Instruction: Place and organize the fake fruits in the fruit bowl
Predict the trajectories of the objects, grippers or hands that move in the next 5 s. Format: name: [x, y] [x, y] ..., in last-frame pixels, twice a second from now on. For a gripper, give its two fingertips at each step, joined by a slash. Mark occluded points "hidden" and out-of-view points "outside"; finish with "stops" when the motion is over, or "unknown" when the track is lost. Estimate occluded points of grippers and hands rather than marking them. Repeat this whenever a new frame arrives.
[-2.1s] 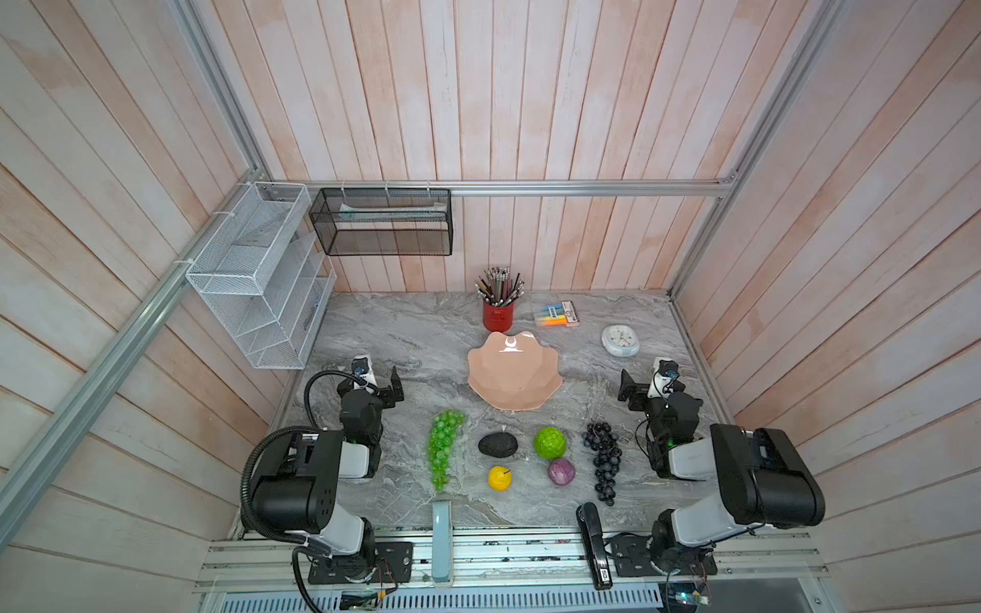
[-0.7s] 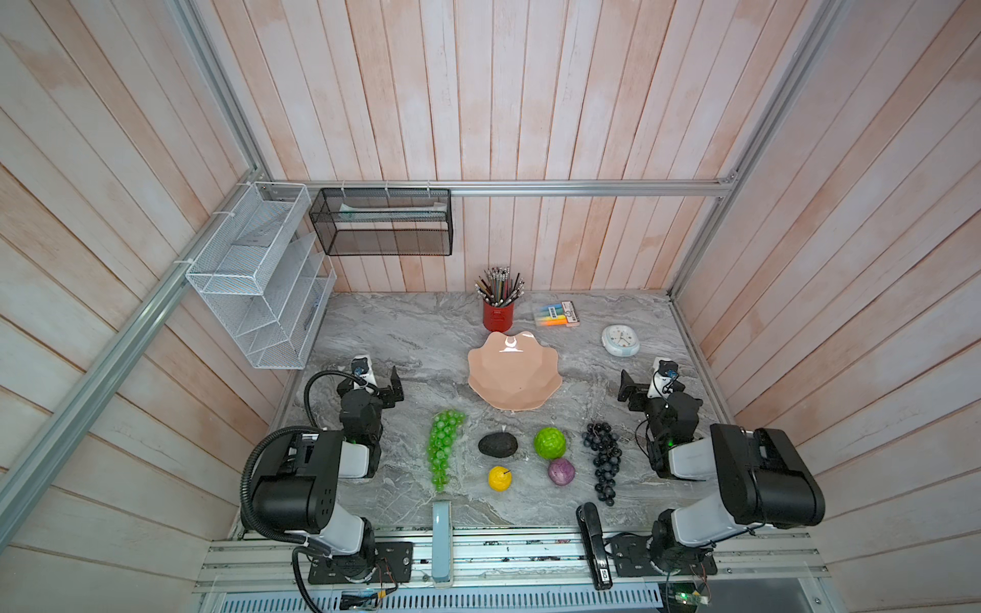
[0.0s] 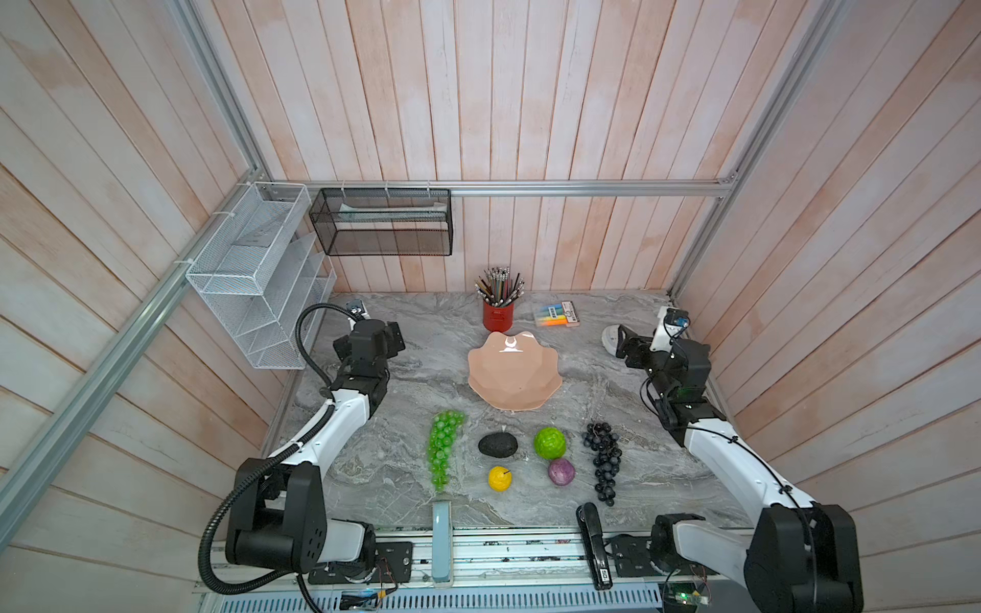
bumpy round green fruit: [550, 443] [550, 443] [550, 443] [550, 443] [555, 431] [544, 382] [528, 354] [520, 357] [516, 362] stops
left gripper: [357, 323]/[395, 322] [394, 336]/[423, 336] [397, 336]/[425, 336] [400, 337]/[427, 337] [400, 337]/[428, 337] [398, 340]/[425, 340] [396, 344]/[422, 344] [398, 345]/[424, 346] [402, 346]/[428, 348] [468, 373]/[475, 396] [513, 421]/[500, 452]
right gripper: [621, 325]/[658, 328] [544, 432]/[540, 409] [542, 441]/[539, 419] [540, 450]/[538, 429] [545, 440]/[543, 420] [536, 391]/[532, 372] [520, 363]/[515, 345] [511, 366]/[506, 347] [506, 371]/[500, 352] [518, 366]/[509, 344] [559, 379]/[552, 356]

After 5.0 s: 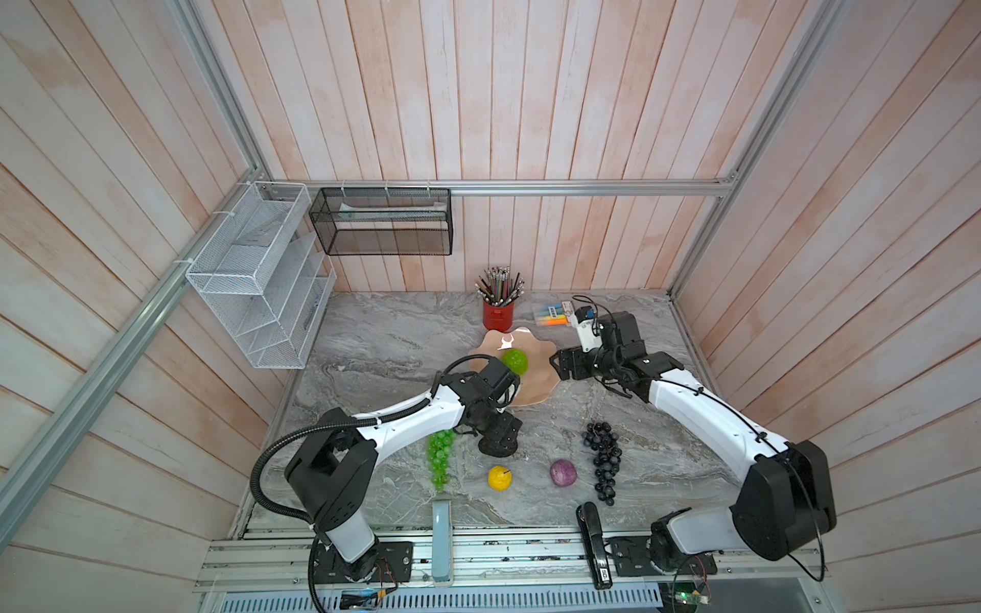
dark avocado: [498, 444] [498, 444] [498, 446] [494, 440] [488, 397] [490, 361] [492, 360] [500, 364] stops
left gripper: [513, 421]/[500, 452] [515, 428]/[500, 455] [509, 439]/[494, 458] [502, 432]/[489, 450] [493, 387]/[486, 406] [494, 352]/[490, 370] [495, 352]/[491, 369] [503, 353]/[499, 373] [506, 345]/[502, 370] [496, 352]/[493, 377] [486, 366]/[485, 393]
right gripper: [559, 379]/[552, 356] [563, 377]/[555, 354] [561, 381]/[553, 358] [561, 383]/[553, 360] [559, 379]/[551, 356] [558, 377]/[550, 354] [558, 381]/[549, 358] [559, 386]/[549, 364] [555, 402]/[543, 381] [547, 445]/[537, 422] [550, 483]/[543, 459]

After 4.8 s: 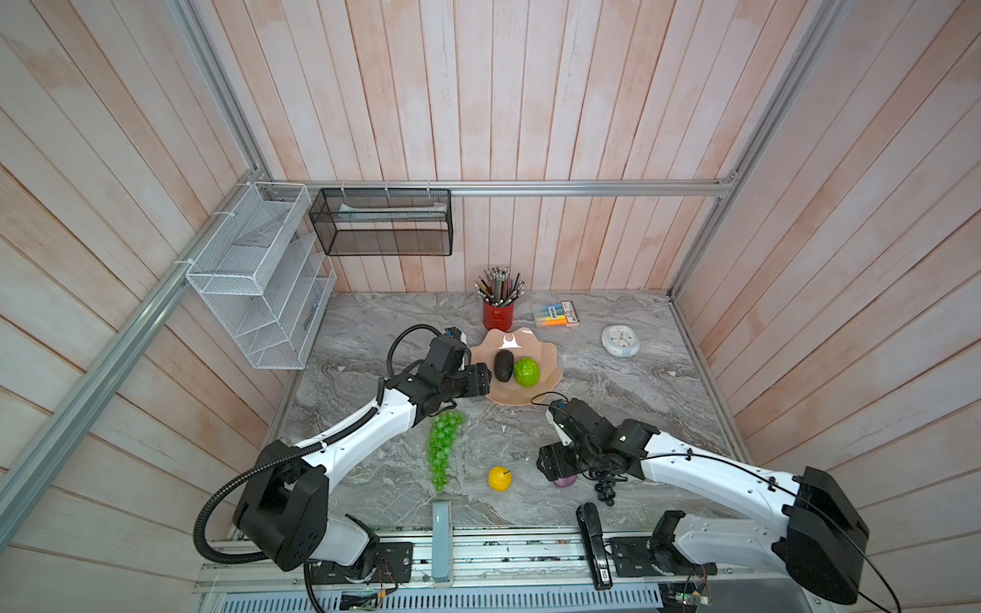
round purple fruit: [563, 474] hidden hidden hidden hidden hidden hidden [517, 383] stops
left gripper: [487, 366]/[486, 392] [484, 366]/[483, 394] [482, 369]/[482, 395] [471, 373]/[474, 400] [460, 375]/[464, 403] [457, 379]/[461, 407] [471, 390]/[472, 418] [503, 433]/[498, 462] [520, 467]/[510, 495] [515, 468]/[505, 491] [503, 454]/[496, 472]
right gripper: [547, 480]/[540, 455] [553, 489]/[549, 464] [552, 476]/[547, 457] [536, 410]/[530, 393] [521, 394]/[516, 377] [515, 395]/[510, 376] [517, 392]/[509, 371] [529, 389]/[520, 367] [539, 393]/[531, 370] stops

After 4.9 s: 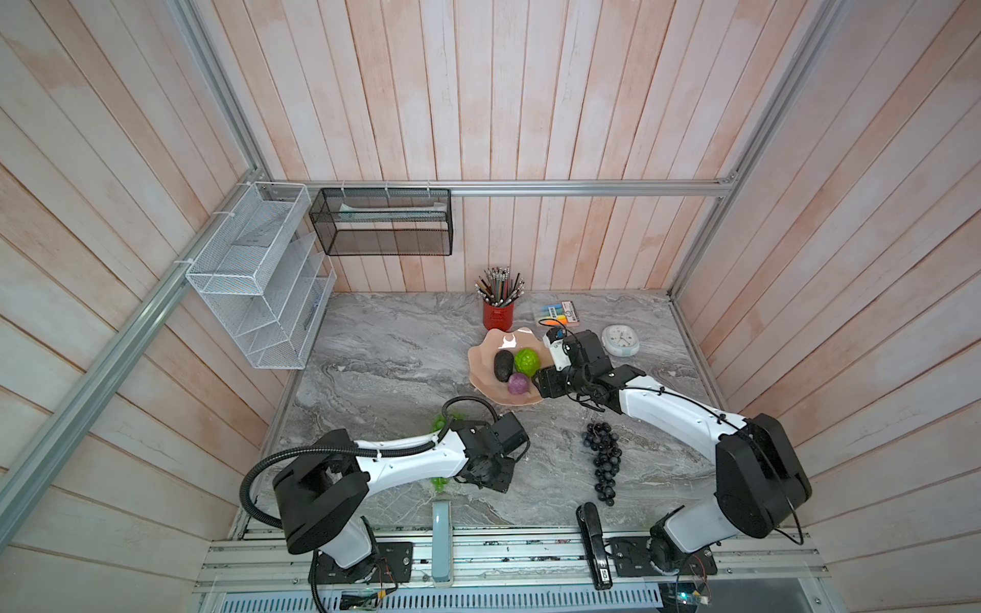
left gripper: [507, 470]/[500, 489] [484, 386]/[483, 405] [498, 373]/[493, 390] [505, 368]/[498, 386] [509, 360]/[504, 382] [498, 365]/[496, 391] [488, 375]/[486, 403] stops
right gripper: [543, 397]/[535, 374] [555, 386]/[547, 363] [561, 389]/[554, 365] [566, 393]/[558, 368] [575, 397]/[568, 372] [591, 417]/[584, 392] [595, 436]/[591, 411] [588, 434]/[585, 411] [581, 438]/[584, 418] [581, 442]/[586, 427] [584, 440]/[587, 433]

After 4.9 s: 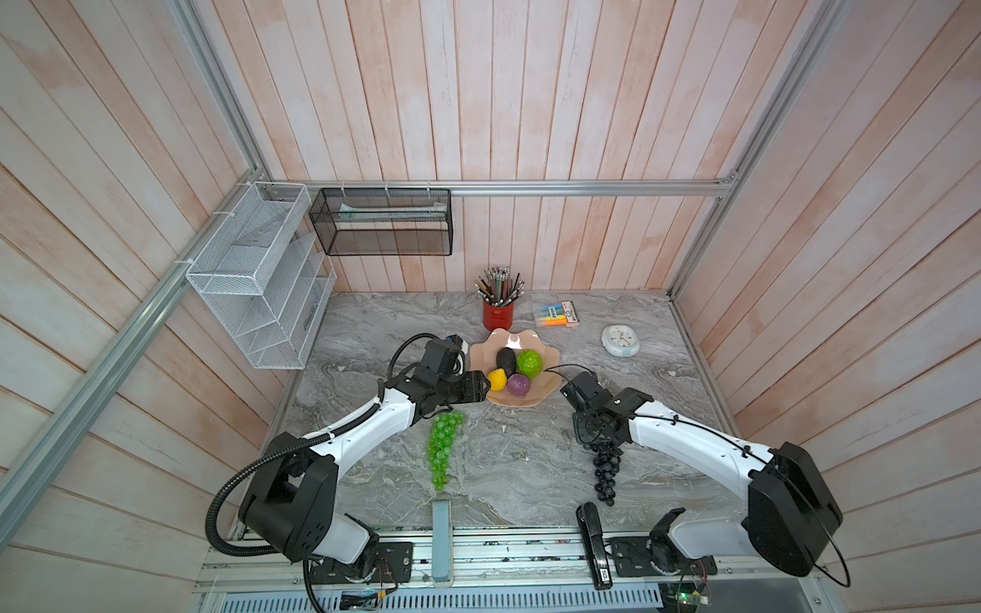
black grape bunch: [604, 458] [606, 463] [586, 434] [552, 391] [519, 354] [511, 366] [513, 376] [526, 385] stops
right gripper: [584, 440]/[587, 432] [585, 443]/[588, 437] [582, 416]/[584, 410] [560, 377]/[561, 371] [533, 342]/[533, 336] [515, 347]/[515, 341] [519, 360]/[519, 354] [536, 366]/[536, 360] [546, 360]/[546, 354] stops

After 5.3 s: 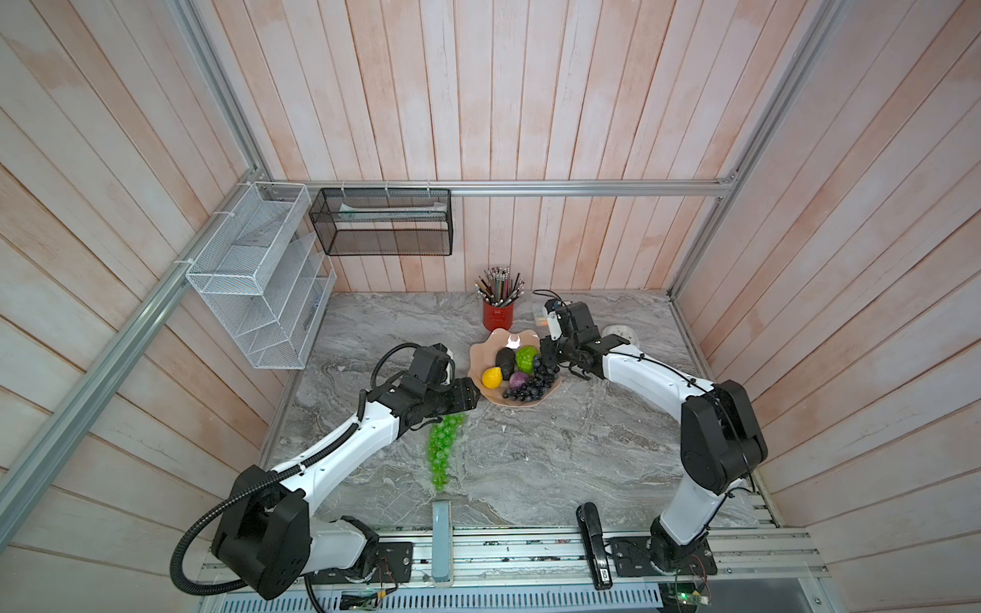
green grape bunch: [443, 446] [443, 446] [443, 446] [443, 446] [444, 446] [444, 446] [444, 446] [451, 431] [464, 375] [510, 374] [504, 369]
left gripper: [474, 380]/[474, 408] [462, 374]/[465, 400] [450, 382]/[453, 407] [444, 394]/[449, 415] [446, 399]/[450, 413] [447, 404]/[451, 411] [446, 405]/[449, 411] [448, 391]/[449, 397] [466, 340]/[466, 346] [509, 336]/[509, 342] [515, 336]/[515, 342]
right gripper: [543, 357]/[541, 345] [538, 352]/[531, 332] [535, 373]/[524, 351] [538, 377]/[527, 352] [537, 381]/[525, 356] [537, 387]/[524, 361] [537, 388]/[524, 362] [537, 388]/[524, 362] [540, 380]/[527, 352] [553, 382]/[541, 356] [555, 383]/[543, 357]

